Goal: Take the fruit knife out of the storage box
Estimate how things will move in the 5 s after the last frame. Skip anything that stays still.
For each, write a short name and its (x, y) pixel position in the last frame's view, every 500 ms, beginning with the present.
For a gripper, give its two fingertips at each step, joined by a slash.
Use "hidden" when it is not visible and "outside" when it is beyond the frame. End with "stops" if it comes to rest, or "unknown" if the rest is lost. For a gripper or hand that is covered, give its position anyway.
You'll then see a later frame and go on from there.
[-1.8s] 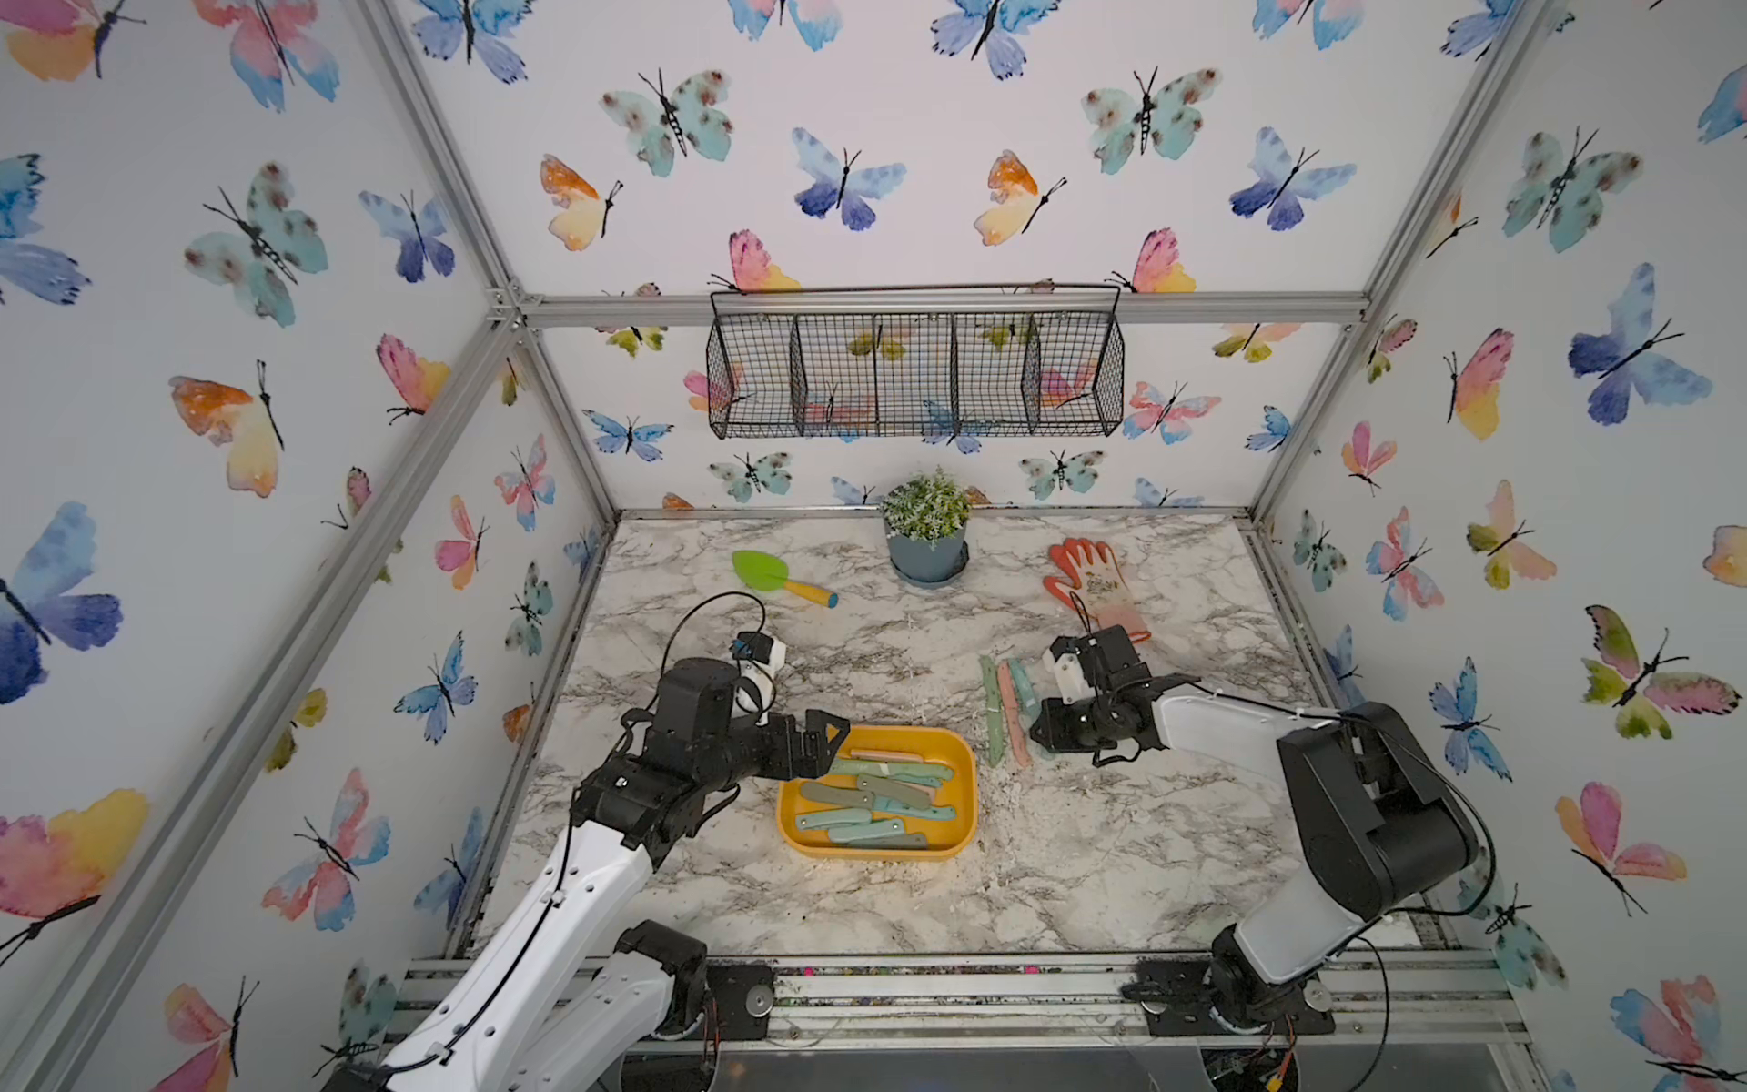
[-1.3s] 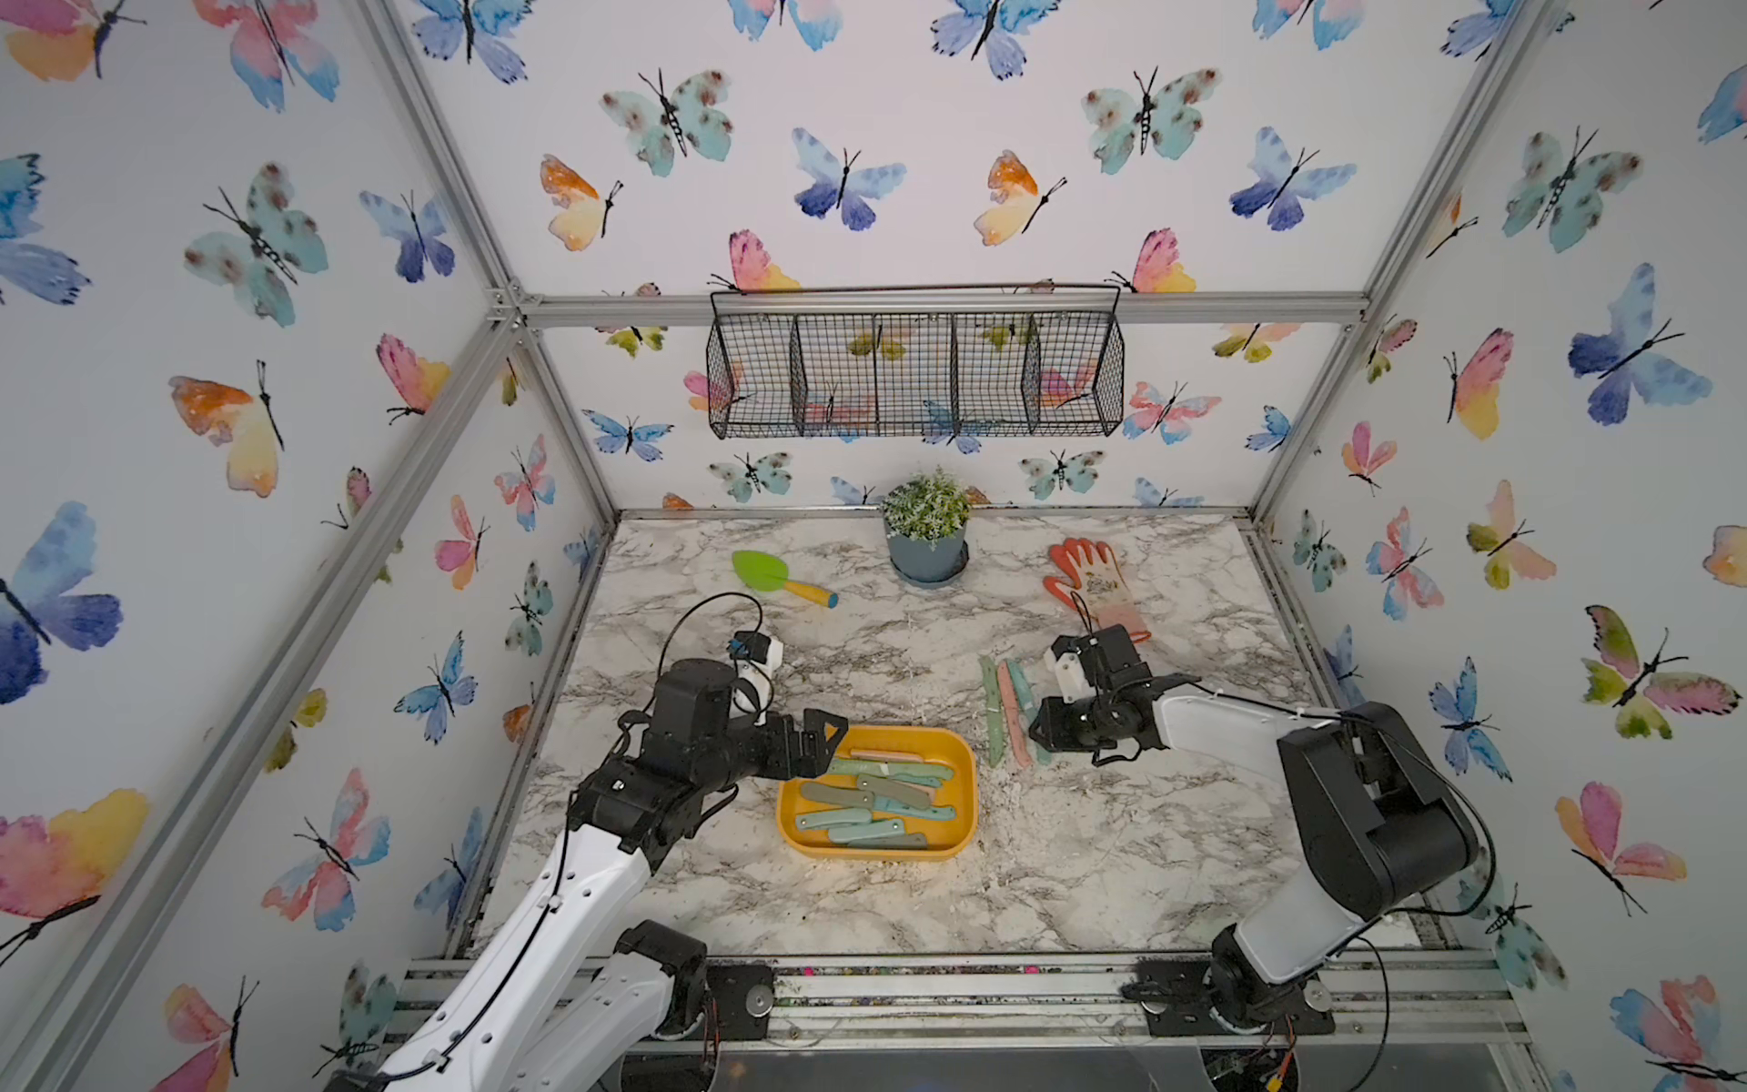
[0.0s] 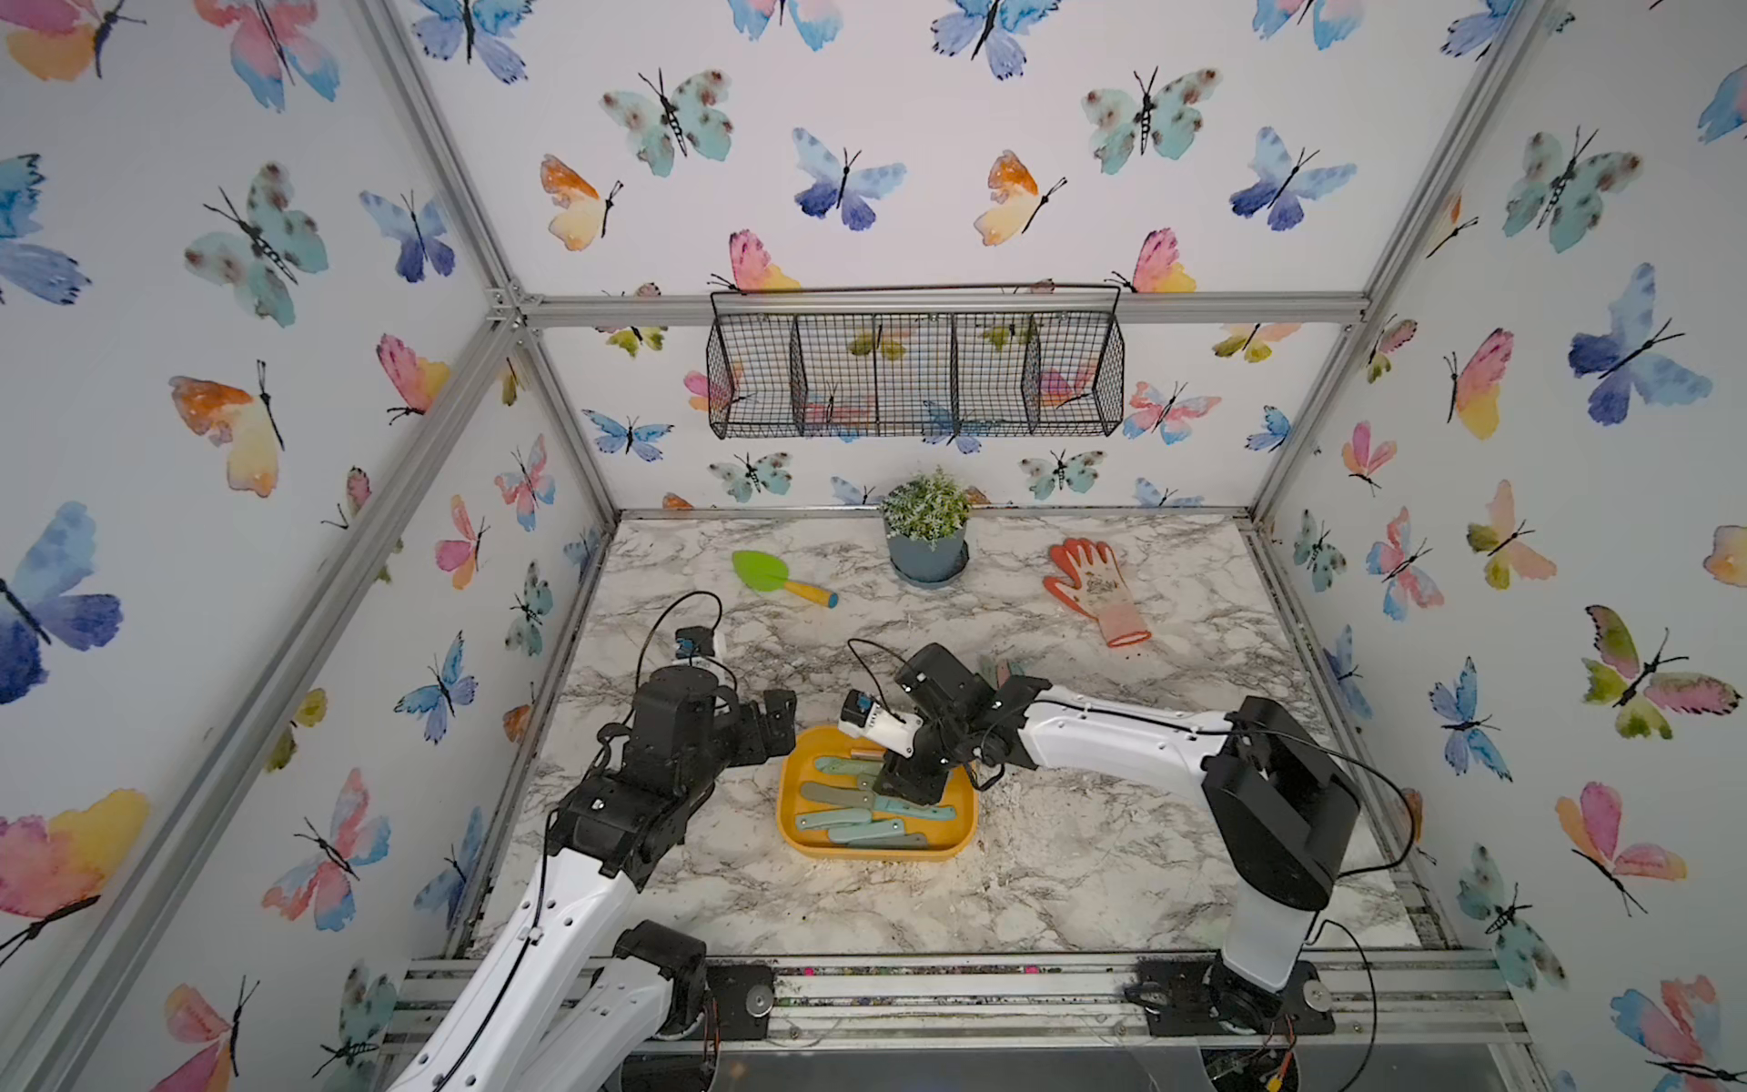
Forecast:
olive folding fruit knife: (898, 792) (898, 792) (898, 792) (906, 780) (934, 723) hidden (1045, 697) stops
robot's left gripper: (719, 701)/(790, 695) (715, 700)/(787, 693) (715, 700)/(786, 693) (715, 700)/(786, 693) (726, 701)/(795, 697) (774, 709)/(837, 716) (778, 712)/(840, 718) (778, 712)/(840, 718) (777, 711)/(839, 718) (776, 711)/(838, 717) (741, 708)/(810, 707)
robot's right gripper: (874, 786)/(885, 757) (884, 799)/(895, 770) (887, 793)/(894, 774) (885, 783)/(891, 768) (909, 705)/(918, 694) (1034, 661)/(1046, 657) (1043, 695)/(1055, 693) (1042, 703)/(1054, 701) (1040, 703)/(1056, 701) (1040, 701)/(1057, 699) (947, 706)/(966, 683)

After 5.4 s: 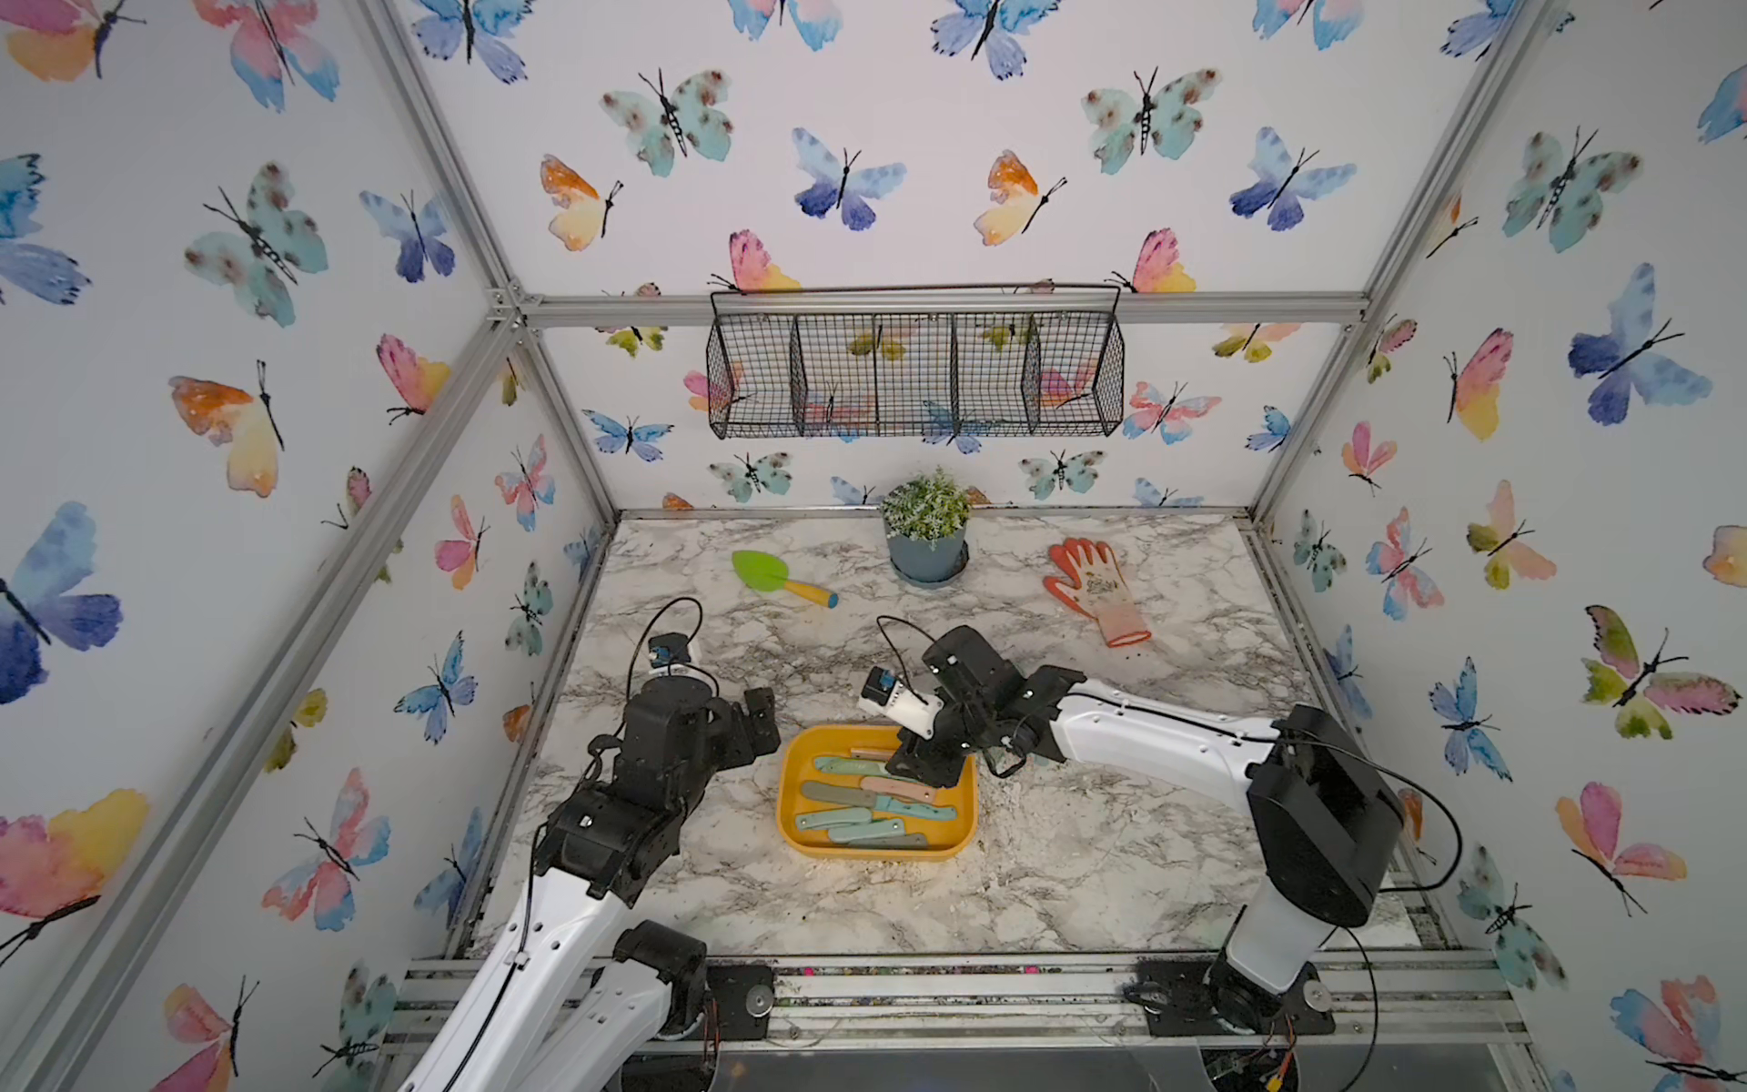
olive folding fruit knife: (835, 794) (835, 794) (839, 793) (843, 792) (843, 792) (931, 750) (1024, 706) (1065, 700) stops
robot's left gripper: (693, 707)/(767, 692) (676, 708)/(750, 689) (656, 708)/(732, 683) (656, 708)/(731, 683) (655, 708)/(730, 683) (665, 707)/(739, 685) (731, 708)/(800, 702) stops
robot's right gripper: (884, 768)/(895, 739) (845, 808)/(853, 777) (827, 802)/(833, 781) (833, 800)/(838, 784) (834, 797)/(838, 782) (834, 767)/(841, 753) (994, 661)/(1006, 655) (1058, 694)/(1071, 693) (1059, 700)/(1071, 699) (1057, 700)/(1073, 699) (1061, 687)/(1080, 686)

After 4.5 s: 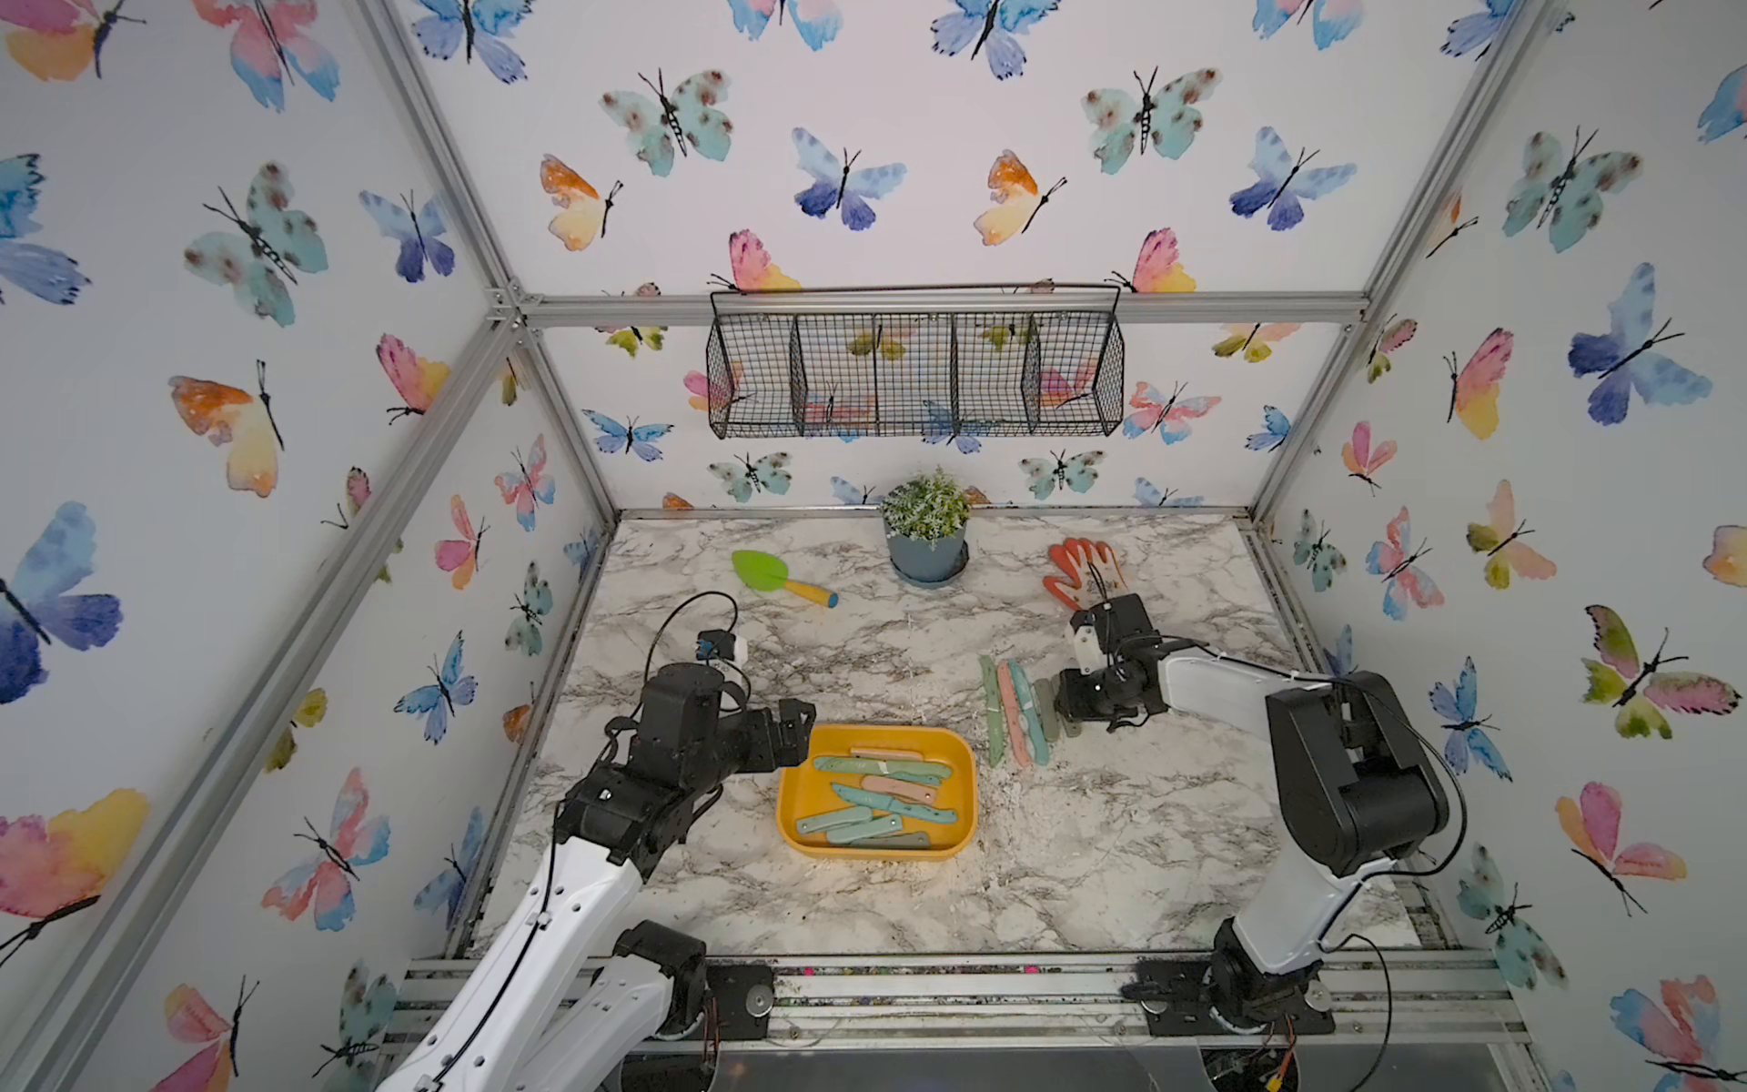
robot's left gripper: (744, 710)/(811, 708) (741, 709)/(809, 707) (729, 705)/(799, 702) (709, 699)/(781, 693) stops
robot's right gripper: (1056, 700)/(1073, 699) (1062, 682)/(1081, 682) (1014, 684)/(1032, 676) (949, 727)/(962, 711) (897, 748)/(908, 728) (889, 769)/(900, 746) (891, 791)/(903, 769) stops

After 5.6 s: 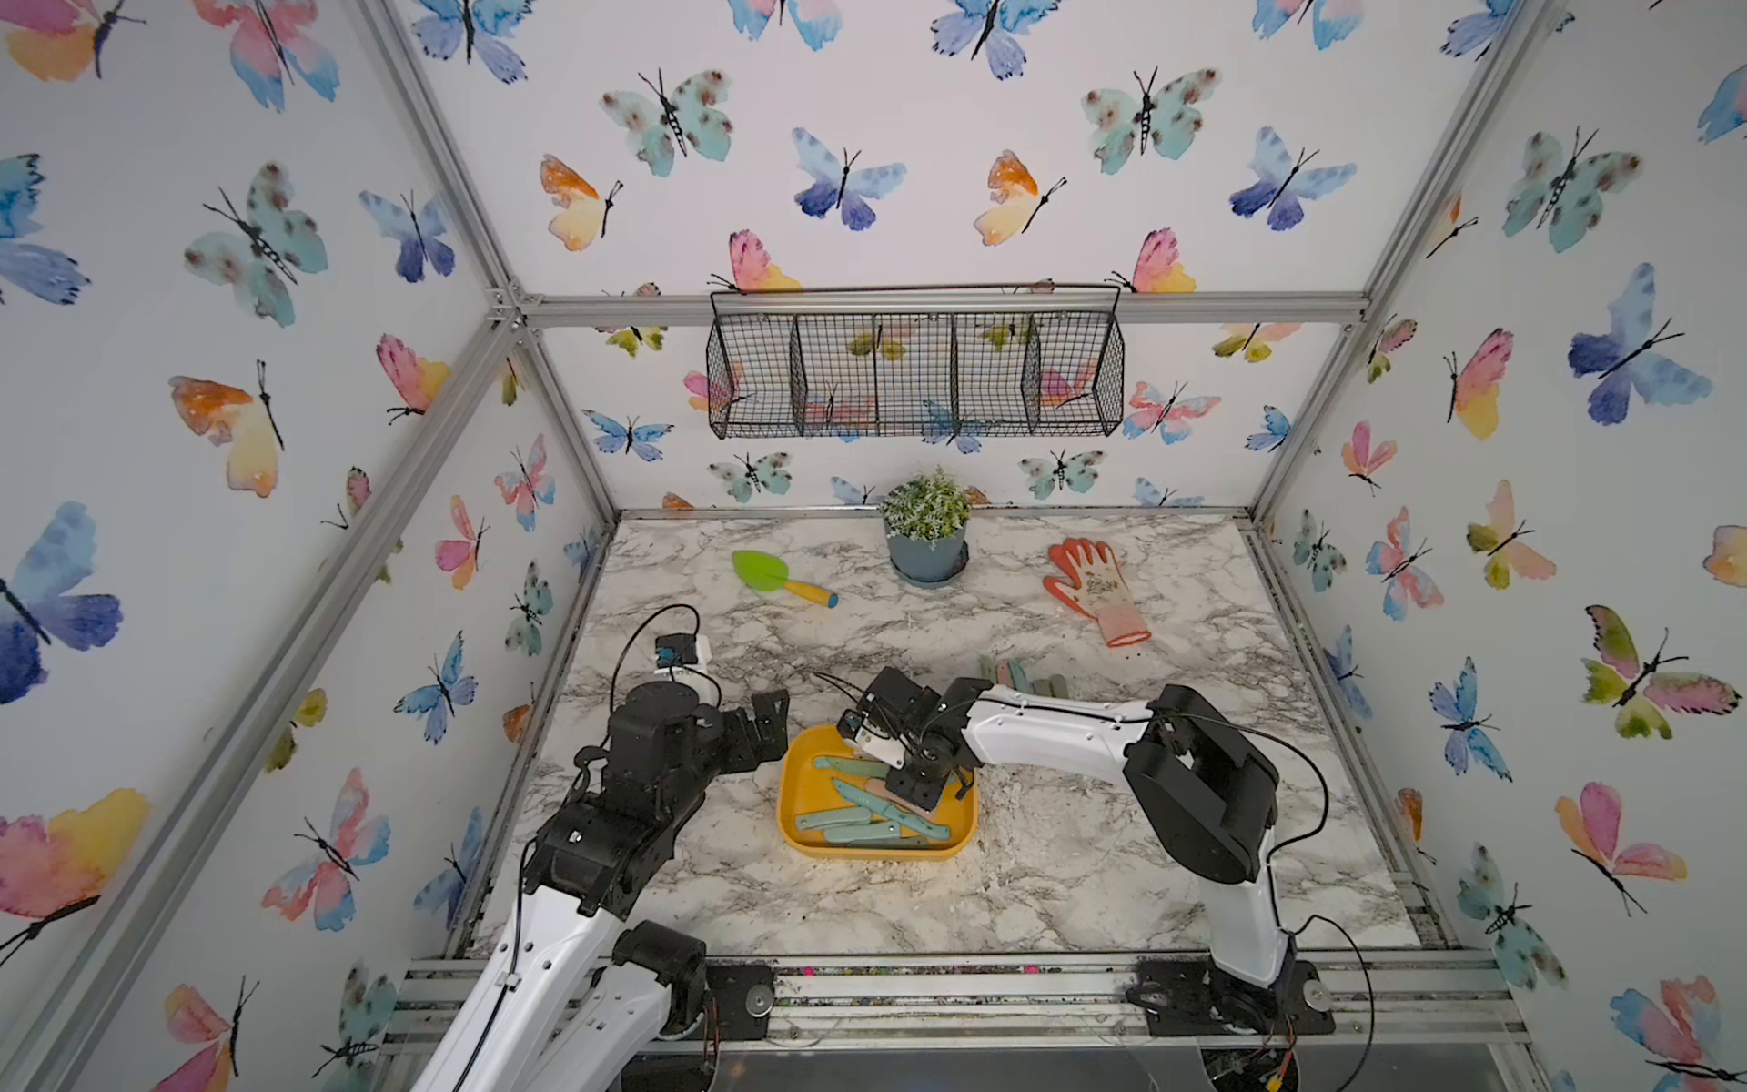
long green fruit knife: (882, 773) (882, 767) (883, 771) (884, 776) (883, 777) (882, 775) (882, 775) (883, 775) (884, 775) (883, 769) (913, 722)
long teal fruit knife: (890, 808) (882, 805) (874, 801) (867, 797) stops
robot's right gripper: (902, 783)/(912, 761) (900, 778)/(905, 766) (895, 772)/(900, 762) (888, 791)/(894, 777) (887, 799)/(894, 783) (887, 796)/(892, 785) (883, 790)/(888, 778) (883, 796)/(890, 781) (882, 796)/(888, 782) (882, 790)/(887, 780) (912, 734)/(920, 725)

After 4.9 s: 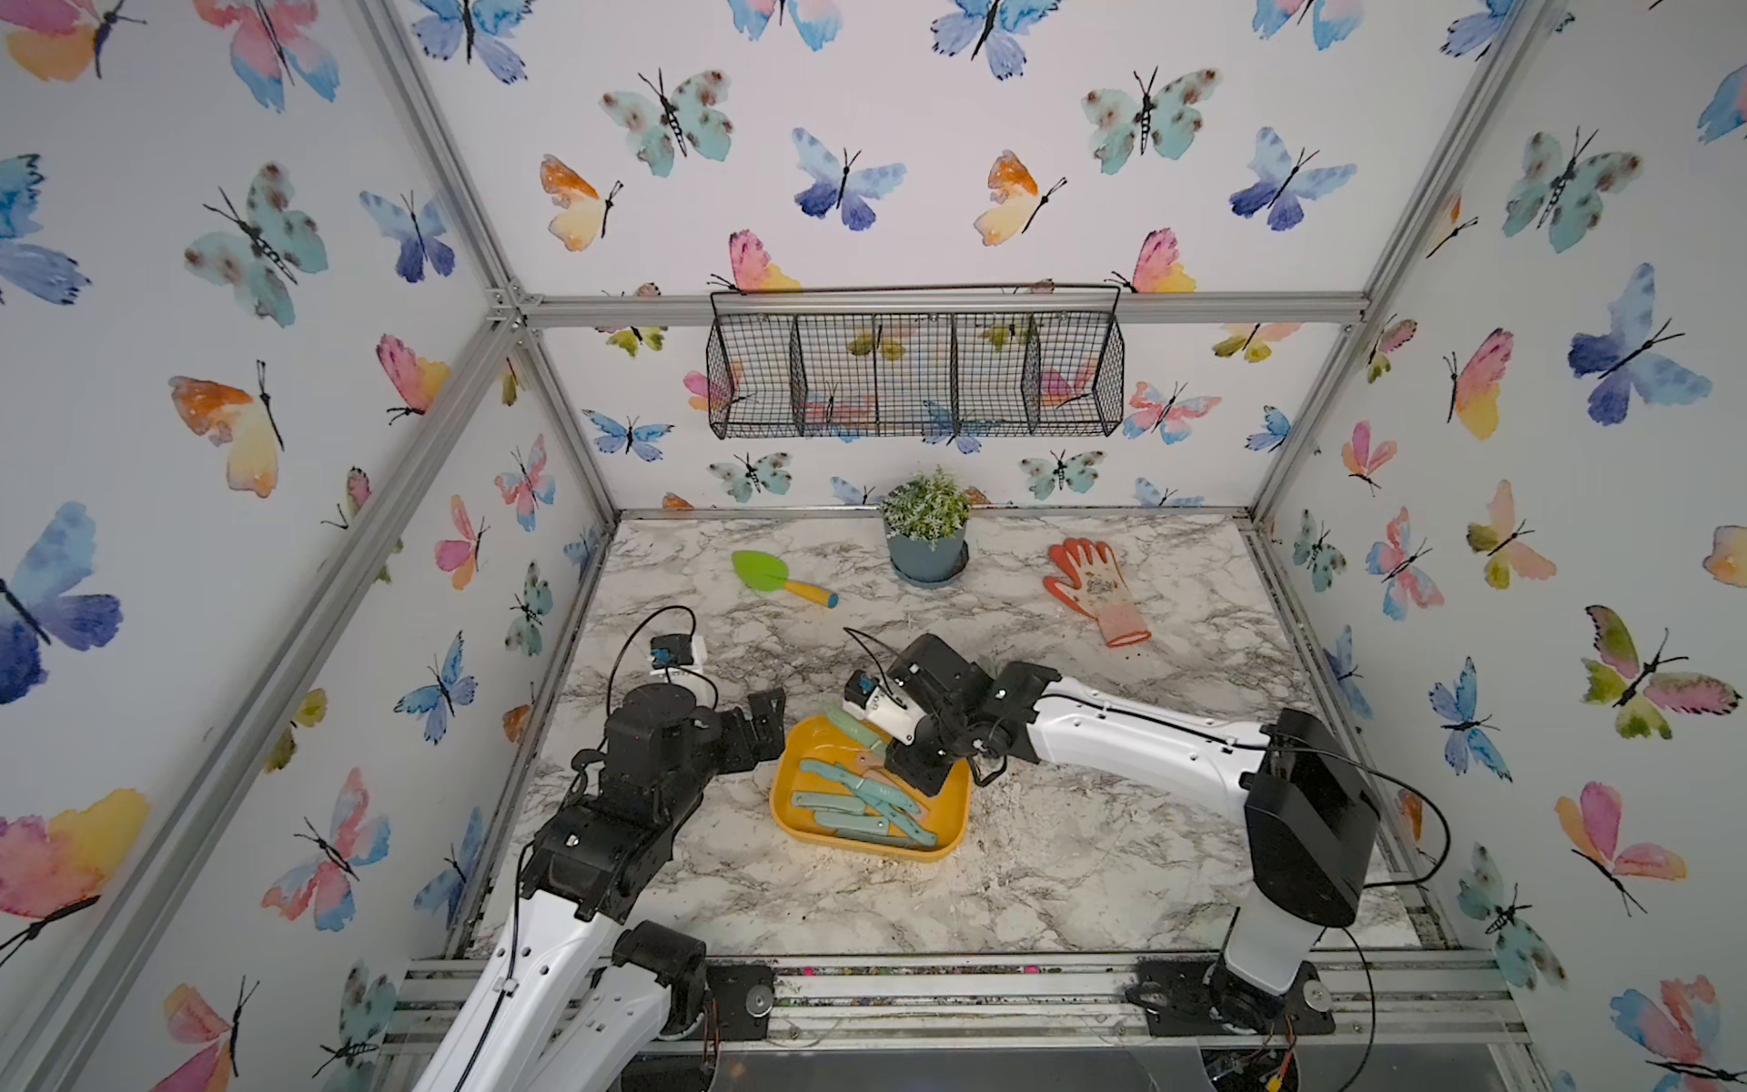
long green fruit knife: (879, 745) (1027, 672) (1092, 693) (1085, 711) (1084, 713) (1084, 713) hidden (1084, 713) stops
robot's left gripper: (706, 700)/(778, 692) (754, 704)/(820, 709) (759, 705)/(823, 711) (757, 705)/(822, 711) (753, 704)/(819, 709) (732, 705)/(801, 704) (674, 708)/(749, 691) stops
robot's right gripper: (891, 757)/(897, 747) (1052, 693)/(1062, 690) (1087, 715)/(1096, 714) (1081, 722)/(1091, 722) (1078, 717)/(1097, 716) (1010, 692)/(1027, 680) (885, 774)/(896, 751) (846, 796)/(857, 773) (850, 791)/(861, 769) stops

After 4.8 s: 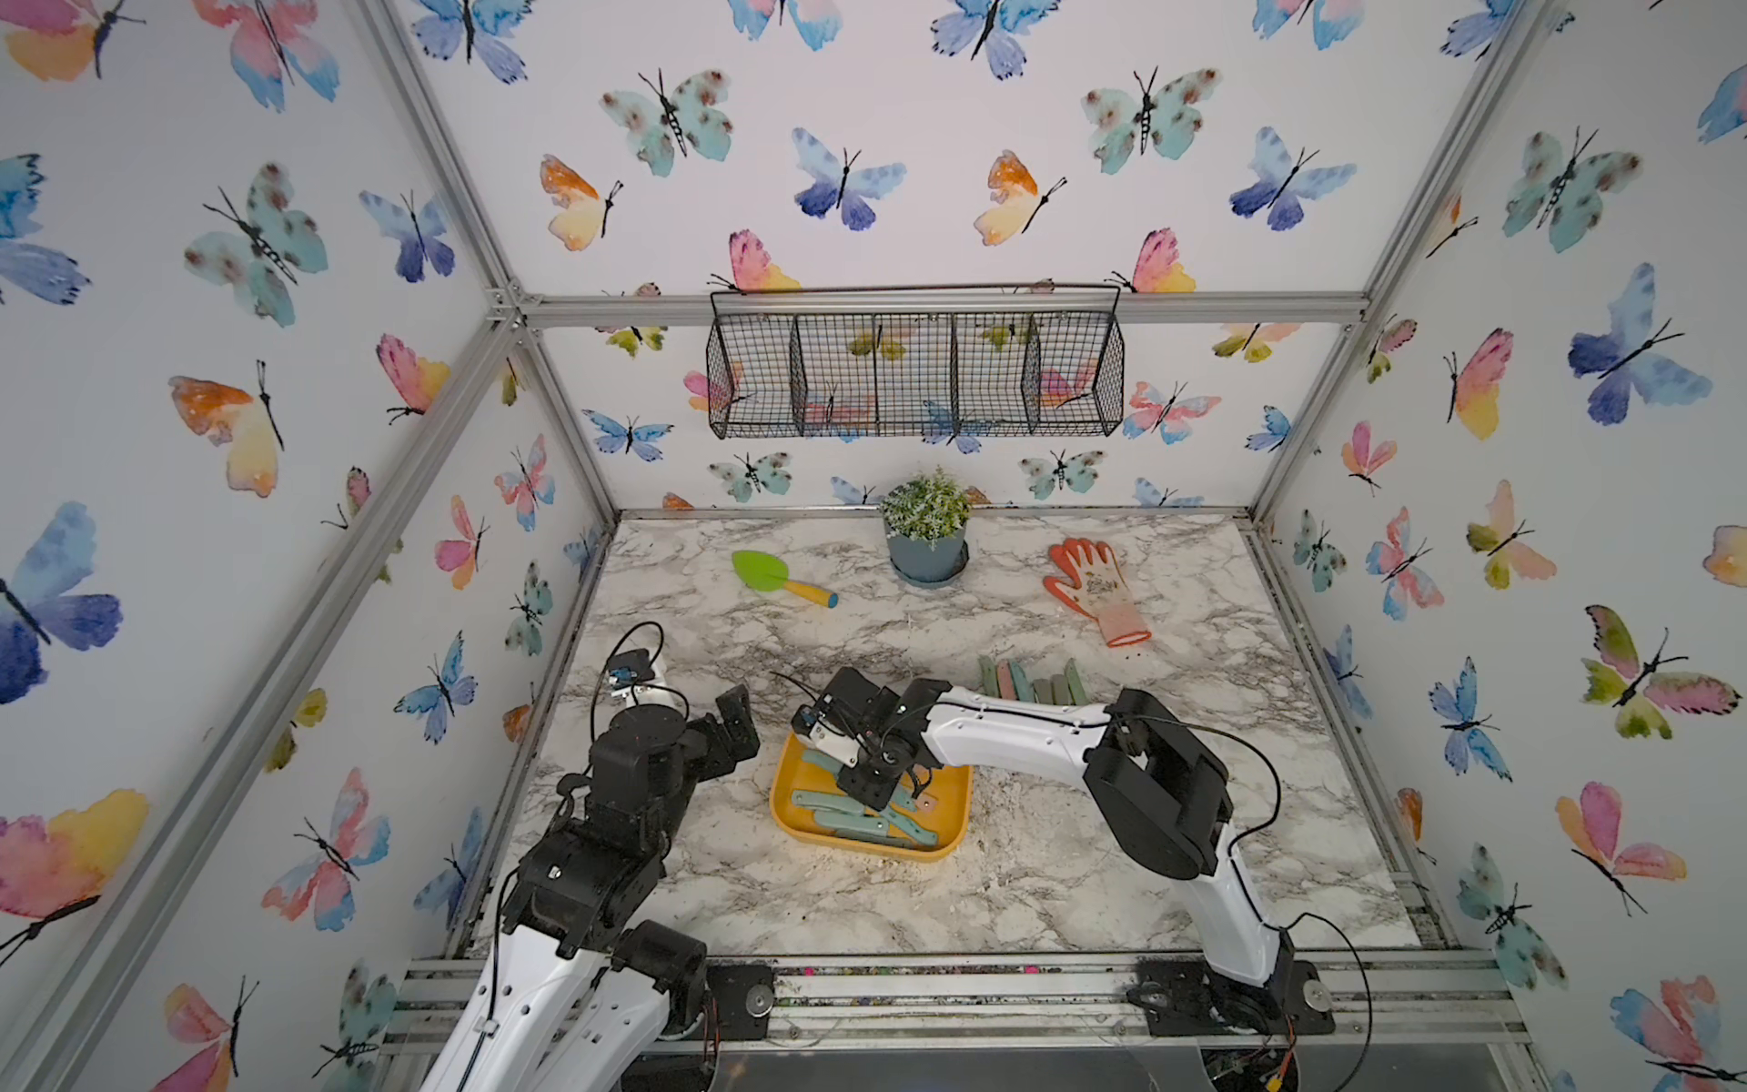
long teal fruit knife: (865, 786) (865, 782) (865, 756) (1000, 693) (1100, 690) (1106, 715) (1103, 719) (1103, 721) (1103, 721) (1103, 721) hidden
robot's left gripper: (666, 710)/(742, 690) (666, 710)/(742, 690) (668, 710)/(743, 690) (731, 702)/(800, 700) (762, 708)/(827, 715) (762, 708)/(827, 715) (760, 708)/(825, 714) (757, 707)/(823, 712) (752, 705)/(819, 710) (718, 702)/(790, 698) (684, 704)/(759, 690)
robot's right gripper: (849, 783)/(856, 769) (852, 782)/(859, 771) (862, 757)/(870, 746) (988, 676)/(998, 670) (1100, 689)/(1111, 688) (1102, 714)/(1113, 713) (1098, 715)/(1108, 714) (1090, 713)/(1115, 712) (1097, 684)/(1123, 683) (1020, 687)/(1043, 673) (906, 763)/(919, 736)

